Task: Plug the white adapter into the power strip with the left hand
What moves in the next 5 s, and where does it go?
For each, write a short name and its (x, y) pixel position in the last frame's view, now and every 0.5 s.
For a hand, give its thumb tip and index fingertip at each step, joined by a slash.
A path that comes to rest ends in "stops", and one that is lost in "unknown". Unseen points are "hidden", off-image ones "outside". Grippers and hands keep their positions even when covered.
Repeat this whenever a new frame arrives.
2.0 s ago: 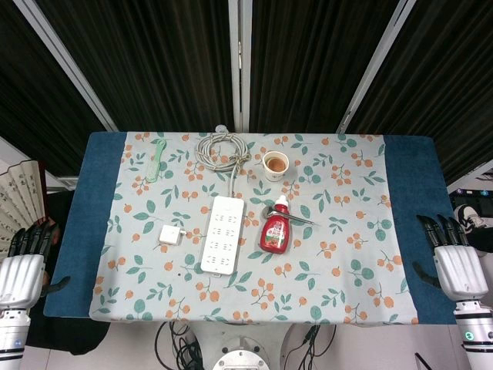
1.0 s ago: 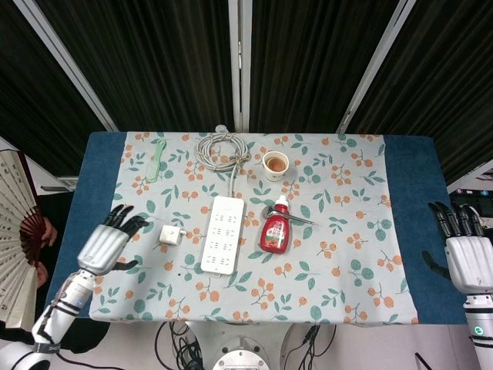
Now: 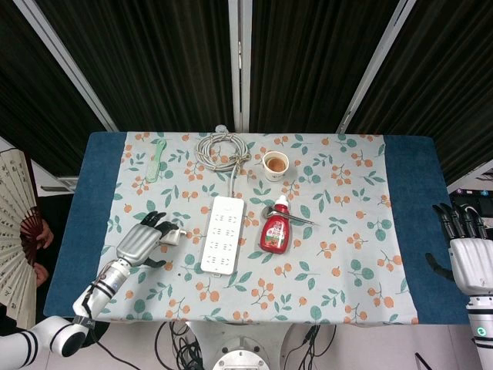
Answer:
white adapter: (171, 235) (171, 234) (171, 231) (171, 230) (170, 230) (171, 229) (165, 227) (160, 228) hidden hidden (172, 230)
folding paper fan: (12, 238) (12, 238) (12, 238) (10, 240) (8, 246) (6, 248) (7, 251) (11, 243) (20, 239) (26, 236) (24, 236)
left robot hand: (166, 262)/(179, 227) (167, 260)/(180, 225) (169, 255)/(182, 220) (169, 247)/(178, 217) (169, 241)/(172, 219) (169, 237)/(170, 221) (160, 234)/(163, 220) (155, 233)/(162, 221) (168, 238)/(177, 222) (173, 241)/(185, 221) (176, 241)/(186, 217)
right robot hand: (427, 254)/(433, 206) (428, 254)/(435, 206) (430, 255)/(437, 208) (431, 256)/(439, 208) (432, 257)/(440, 209) (432, 258)/(441, 210) (432, 259)/(441, 212) (433, 260)/(443, 212) (435, 260)/(445, 213) stops
human hand on the left: (35, 264)/(39, 266) (34, 264)/(39, 264) (35, 263)/(39, 263) (38, 255)/(41, 261) (38, 247)/(41, 257) (34, 245)/(40, 256) (39, 251)/(48, 257) (42, 255)/(49, 260) (43, 253)/(46, 260) (28, 255)/(36, 255) (21, 251)/(30, 253)
human hand on the right: (37, 238)/(45, 247) (37, 239)/(45, 247) (37, 241)/(44, 249) (41, 242)/(46, 248) (42, 239)/(49, 248) (42, 240)/(54, 250) (35, 240)/(46, 250) (27, 233)/(34, 245) (24, 227)/(33, 244) (27, 225)/(38, 240) (22, 228)/(36, 242)

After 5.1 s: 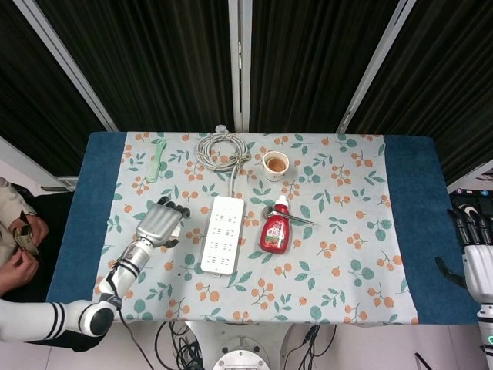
white adapter: (172, 230) (172, 231) (171, 230) (184, 223) (206, 217) (220, 223) (224, 225) (223, 226) stops
folding paper fan: (24, 237) (23, 238) (19, 237) (13, 234) (7, 234) (7, 233) (9, 233) (7, 235) (7, 237) (11, 241) (4, 241)
left robot hand: (177, 241)/(186, 217) (174, 242)/(182, 224) (170, 239)/(175, 224) (182, 232)/(185, 217) (204, 225)/(208, 211) (219, 230)/(223, 216) (224, 232)/(227, 219) (222, 233)/(225, 220) stops
human hand on the left: (20, 251)/(28, 253) (22, 254)/(36, 248) (29, 247)/(37, 250) (21, 242)/(33, 249) (10, 243)/(27, 247) (12, 244)/(26, 245) (8, 243)/(25, 242) (10, 249)/(26, 244) (11, 252)/(27, 246) (14, 251)/(28, 246) (11, 248)/(23, 244)
human hand on the right: (20, 228)/(35, 243) (22, 229)/(33, 245) (21, 227)/(32, 243) (20, 225)/(26, 241) (17, 224)/(20, 240) (17, 224)/(20, 238) (17, 224)/(23, 237) (15, 226)/(21, 239) (15, 227)/(19, 239) (14, 231)/(21, 238) (11, 232)/(14, 239)

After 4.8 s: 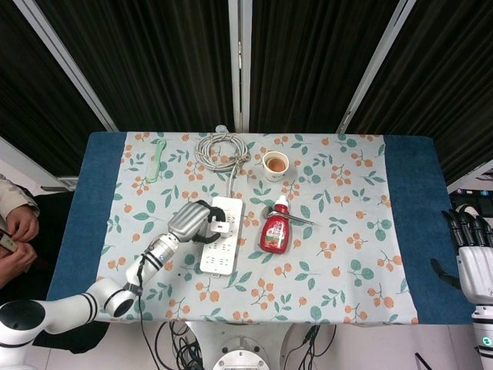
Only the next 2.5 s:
folding paper fan: (5, 241) (3, 241) (22, 237) stops
left robot hand: (220, 234)/(223, 221) (219, 235)/(222, 222) (220, 236)/(223, 222) (216, 236)/(225, 214) (192, 225)/(201, 195) (159, 208)/(162, 175)
human hand on the left: (8, 250)/(22, 244) (17, 245)/(25, 244) (13, 248)/(33, 247) (14, 247)/(31, 242) (15, 245)/(29, 240) (18, 244)/(28, 243)
human hand on the right: (12, 231)/(15, 239) (10, 232)/(13, 239) (20, 229)/(32, 242) (22, 227)/(34, 243) (23, 225)/(36, 244) (23, 226)/(36, 247)

